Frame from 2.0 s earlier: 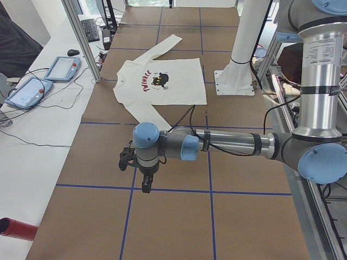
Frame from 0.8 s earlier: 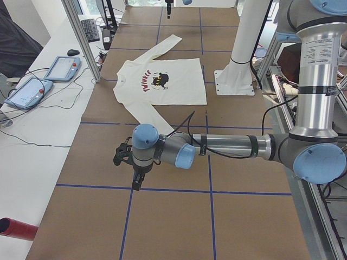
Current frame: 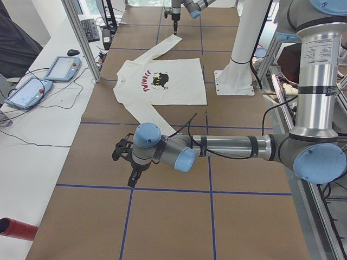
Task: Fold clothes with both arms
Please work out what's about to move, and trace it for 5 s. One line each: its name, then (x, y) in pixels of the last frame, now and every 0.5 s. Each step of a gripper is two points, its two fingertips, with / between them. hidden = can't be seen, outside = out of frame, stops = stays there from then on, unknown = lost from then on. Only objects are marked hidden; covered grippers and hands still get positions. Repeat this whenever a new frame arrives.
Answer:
robot's right gripper: (176, 35)/(176, 31) (176, 37)/(176, 33) (177, 39)/(177, 34) (177, 39)/(177, 35) (177, 38)/(177, 38) (174, 39)/(174, 39) (164, 39)/(164, 39) (145, 45)/(145, 45) (134, 60)/(134, 60) (143, 85)/(143, 85) (145, 89)/(145, 89)

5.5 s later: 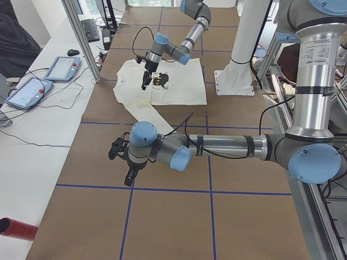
robot's left gripper: (130, 182)/(139, 165) (130, 179)/(137, 161) (143, 162)/(144, 145) (167, 147)/(164, 133) (179, 144)/(174, 132) (183, 150)/(176, 139) (184, 155)/(177, 144) (185, 156)/(178, 145) (183, 154)/(179, 147) (181, 148)/(181, 147) (179, 137)/(179, 137)
robot's right gripper: (144, 90)/(143, 89) (145, 90)/(144, 85) (148, 71)/(150, 65) (155, 48)/(155, 41) (162, 39)/(161, 33) stops

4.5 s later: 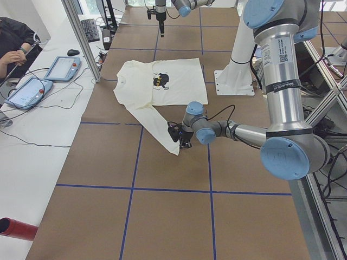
cream long-sleeved shirt: (157, 92) (157, 90) (156, 88) (156, 86) (157, 85) stops
robot's left gripper: (181, 148)/(181, 147) (179, 137)/(179, 137) (156, 114)/(156, 114) (137, 79)/(137, 79) (134, 59)/(134, 58) (139, 56)/(139, 55) (139, 55)/(139, 55) (138, 51)/(138, 51) (139, 55)/(139, 53) (141, 60)/(139, 49) (147, 72)/(146, 61)
robot's right gripper: (163, 38)/(162, 32) (163, 37)/(163, 31) (168, 34)/(167, 28) (170, 30)/(169, 24) (169, 29)/(169, 23) (169, 29)/(169, 23) (169, 29)/(169, 23) (168, 29)/(169, 23) (169, 29)/(169, 23) (169, 29)/(169, 24) (169, 35)/(170, 30)

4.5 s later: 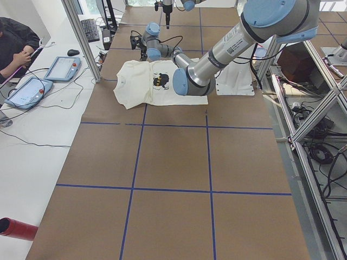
robot's left gripper: (141, 60)/(139, 49) (147, 72)/(146, 61) (160, 80)/(160, 69) (165, 78)/(166, 66) stops
robot's right gripper: (169, 29)/(169, 24) (169, 35)/(170, 30) (179, 47)/(181, 42) (192, 59)/(193, 53) (194, 62)/(195, 56) (194, 62)/(196, 56) (195, 62)/(196, 57) (197, 63)/(198, 58) stops

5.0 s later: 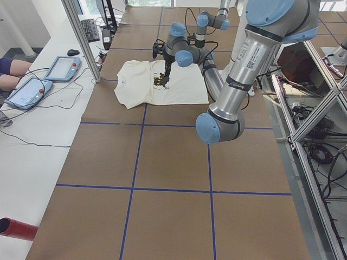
robot's left gripper: (165, 77)/(166, 65) (165, 77)/(166, 65) (165, 77)/(166, 65) (165, 77)/(166, 66) (176, 84)/(175, 73) (199, 94)/(195, 85) (208, 101)/(203, 93) (208, 105)/(203, 96) (206, 105)/(202, 98) stops

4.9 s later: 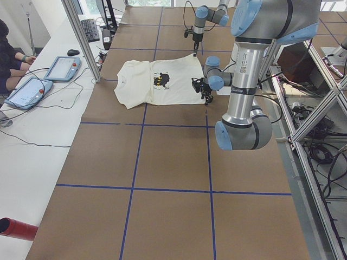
cream long-sleeved shirt: (160, 82) (160, 82) (160, 81) (160, 81) (168, 81) (175, 81) (171, 82) (166, 82) (162, 83) (159, 83) (158, 83)
robot's left gripper: (206, 105)/(203, 99) (205, 103)/(204, 100) (205, 102)/(204, 100) (205, 99)/(205, 98) (211, 93)/(211, 93) (220, 87)/(220, 87) (214, 83)/(214, 83) (189, 83)/(188, 83) (170, 87)/(170, 87) (153, 90)/(153, 90) (144, 98)/(144, 98)
robot's right gripper: (195, 57)/(195, 57) (195, 57)/(195, 57) (195, 57)/(195, 57) (196, 56)/(196, 56) (203, 54)/(203, 53) (215, 49)/(215, 49) (206, 48)/(206, 48) (182, 49)/(182, 49) (163, 47)/(163, 47) (151, 49)/(151, 49) (146, 55)/(146, 55)

